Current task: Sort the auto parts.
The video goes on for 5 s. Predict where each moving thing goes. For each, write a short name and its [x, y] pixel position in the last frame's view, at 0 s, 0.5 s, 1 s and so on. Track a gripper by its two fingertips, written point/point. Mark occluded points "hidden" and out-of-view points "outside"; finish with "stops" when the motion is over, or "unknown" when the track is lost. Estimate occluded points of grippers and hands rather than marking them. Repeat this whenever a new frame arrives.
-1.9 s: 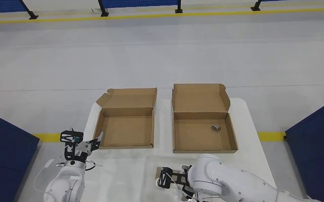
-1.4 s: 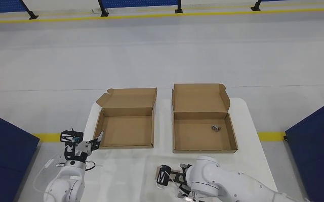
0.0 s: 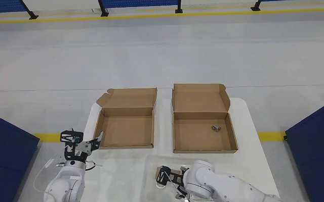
robot's right gripper: [177, 200]/[186, 169] outside/[185, 171] outside/[184, 171] [174, 201]/[182, 172] [177, 195]/[181, 181] [179, 189]/[179, 188] [179, 188]/[179, 187] [179, 183]/[179, 182] [185, 181]/[185, 181] [187, 175]/[187, 175] [188, 174]/[188, 174]

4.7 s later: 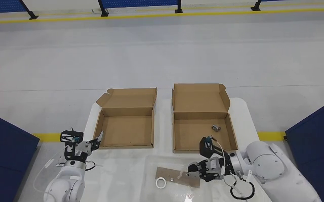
small silver metal fastener: [187, 174] [189, 169] [192, 164] [220, 155] [233, 152] [230, 149] [226, 144] [224, 138] [258, 128] [250, 127] [255, 129]
robot's right gripper: [188, 174]/[188, 174] [189, 167]/[189, 167] [195, 162]/[194, 161] [220, 154]/[219, 154] [237, 151]/[236, 151] [235, 147]/[234, 148] [226, 145]/[224, 146] [226, 138]/[225, 138] [259, 128]/[258, 129] [251, 126]/[250, 127] [248, 131]/[246, 131]

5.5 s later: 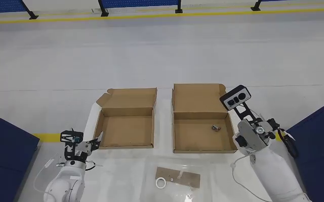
small silver metal fastener: [260, 130] [241, 130] [222, 129] [203, 133] [200, 128] [200, 126] [202, 125] [202, 126] hidden hidden hidden
robot's right gripper: [261, 129]/[260, 130] [253, 132]/[251, 133] [238, 133]/[237, 133] [203, 132]/[203, 133] [200, 128]/[200, 128] [200, 125]/[200, 126] [202, 124]/[203, 124] [203, 125]/[203, 126] [205, 126]/[206, 127] stops

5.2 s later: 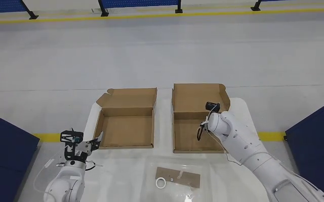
robot's right gripper: [206, 128]/[207, 128] [205, 127]/[206, 128] [202, 125]/[208, 127] [194, 121]/[214, 126] [189, 122]/[214, 127] [182, 125]/[207, 124] [180, 135]/[203, 123] [180, 159]/[195, 130] [180, 168]/[190, 137] [175, 189]/[177, 154] [177, 194]/[177, 160]

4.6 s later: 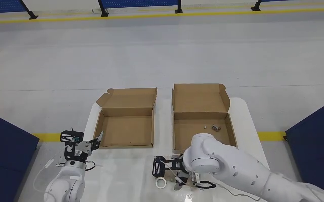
robot's right gripper: [176, 192]/[177, 157] [177, 194]/[177, 160] [174, 194]/[176, 161] [173, 195]/[175, 163] [173, 196]/[175, 164] [172, 197]/[173, 165] [172, 189]/[173, 173] [171, 186]/[172, 174] [171, 182]/[171, 177] [171, 179]/[171, 178] [171, 179]/[171, 178]

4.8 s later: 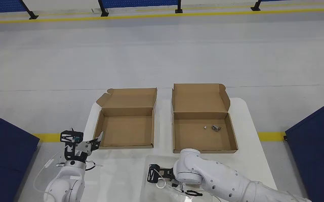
small silver metal fastener: hidden hidden [177, 172] [173, 172] [174, 174] [179, 174] [180, 171] [181, 168] [187, 164] [194, 161] [214, 152]
robot's right gripper: [171, 179]/[171, 178] [170, 174]/[170, 173] [177, 172]/[177, 171] [174, 171]/[174, 170] [173, 175]/[173, 174] [182, 173]/[182, 172] [180, 171]/[180, 170] [183, 166]/[182, 165] [188, 163]/[187, 162] [197, 159]/[195, 158] [220, 151]/[217, 150]

